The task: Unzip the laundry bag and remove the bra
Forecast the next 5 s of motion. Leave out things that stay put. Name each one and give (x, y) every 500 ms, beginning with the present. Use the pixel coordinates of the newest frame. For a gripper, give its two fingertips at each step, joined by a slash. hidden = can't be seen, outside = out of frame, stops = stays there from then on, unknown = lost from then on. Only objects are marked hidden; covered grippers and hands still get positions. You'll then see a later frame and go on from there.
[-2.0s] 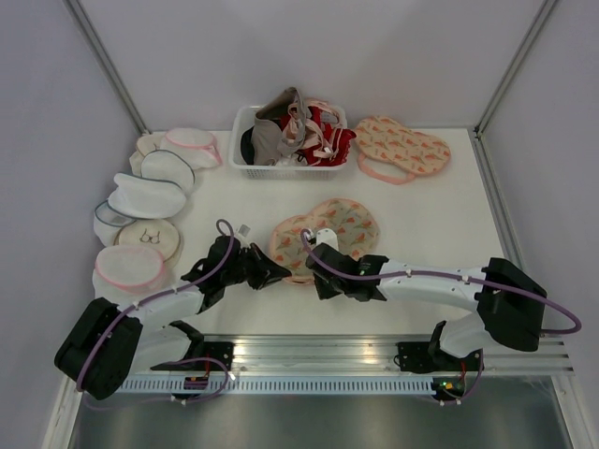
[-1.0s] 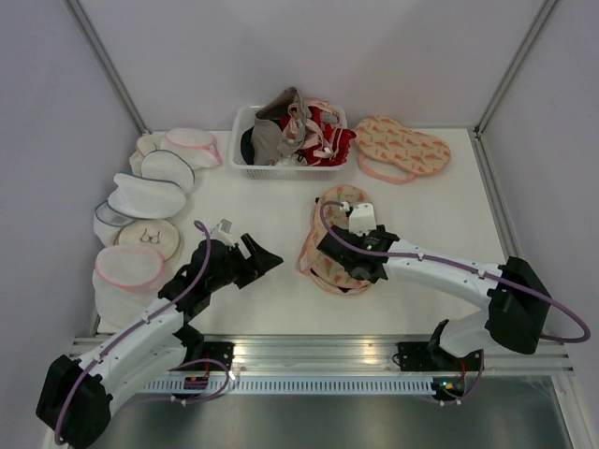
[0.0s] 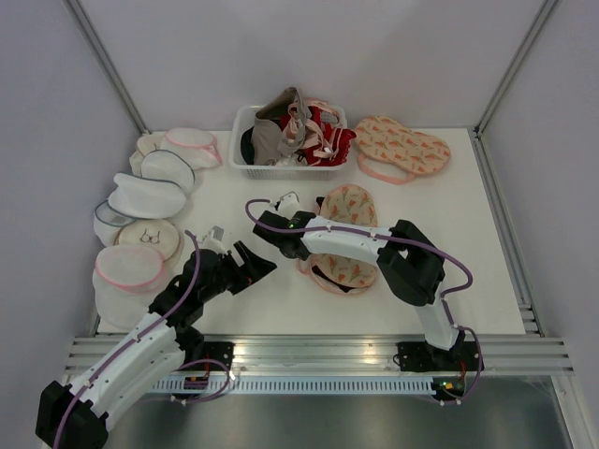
peach patterned laundry bag: (341, 239) (341, 244) (358, 246) (372, 246) (366, 246) (358, 245) stops
black bra: (341, 242) (341, 242) (341, 242) (342, 242) (335, 242) (325, 242) (308, 207) (285, 141) (273, 106) (274, 112) (275, 116)
robot's left gripper: (257, 275)/(274, 265) (257, 276)/(275, 266) (277, 252)/(295, 248) (274, 250)/(292, 247) (268, 257)/(286, 253) (266, 260)/(285, 256) (262, 261)/(281, 258) (259, 261)/(278, 257) (252, 261)/(273, 256) stops
robot's right gripper: (316, 242)/(316, 242) (358, 223)/(358, 223) (432, 221)/(452, 229) (360, 231)/(384, 234) (342, 238)/(360, 240) (338, 238)/(338, 238) (330, 208)/(330, 208) (301, 118)/(301, 118) (287, 92)/(287, 92) (293, 112)/(312, 114) (359, 70)/(394, 81)

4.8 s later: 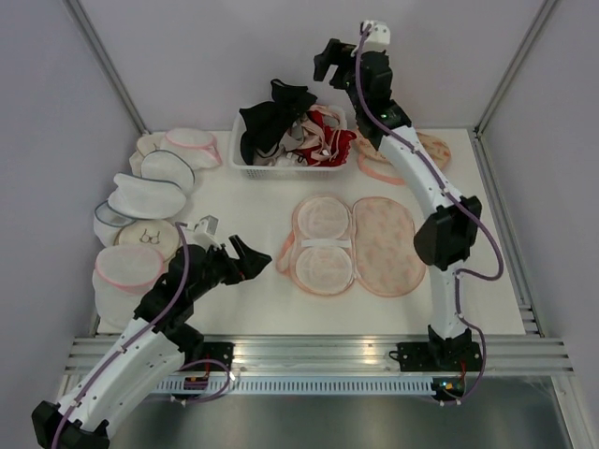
peach patterned laundry bag: (356, 245) (356, 245) (356, 245) (353, 244) (349, 242) (337, 239) (323, 243) (318, 249) (320, 249) (320, 246) (211, 208)
robot's left gripper: (248, 262)/(269, 256) (250, 264)/(272, 259) (253, 266)/(274, 261) (253, 266)/(274, 261) (253, 266)/(274, 261) (252, 265)/(273, 260) (248, 266)/(268, 259) (266, 266)/(286, 261) (292, 255)/(310, 250) (308, 251)/(308, 251) (202, 182)/(202, 182)
robot's right gripper: (317, 58)/(348, 62) (395, 198)/(426, 209) (415, 258)/(438, 272) (409, 270)/(417, 276) (408, 270)/(408, 270) (385, 226)/(385, 226) (290, 285)/(295, 279) (295, 245)/(318, 227) (327, 245)/(355, 234) (331, 249)/(359, 239) (332, 251)/(359, 240)

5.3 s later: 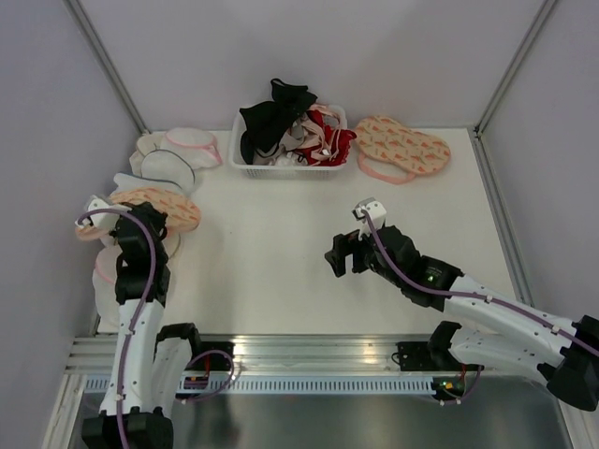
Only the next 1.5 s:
peach patterned laundry bag: (142, 213) (141, 248) (219, 220) (225, 220)
robot's left gripper: (147, 204)/(147, 204) (145, 244)/(160, 214) (256, 228)/(275, 221) (254, 232)/(275, 226)
robot's right gripper: (326, 255)/(353, 242) (321, 256)/(348, 242) (328, 244)/(358, 235) (332, 243)/(363, 236)

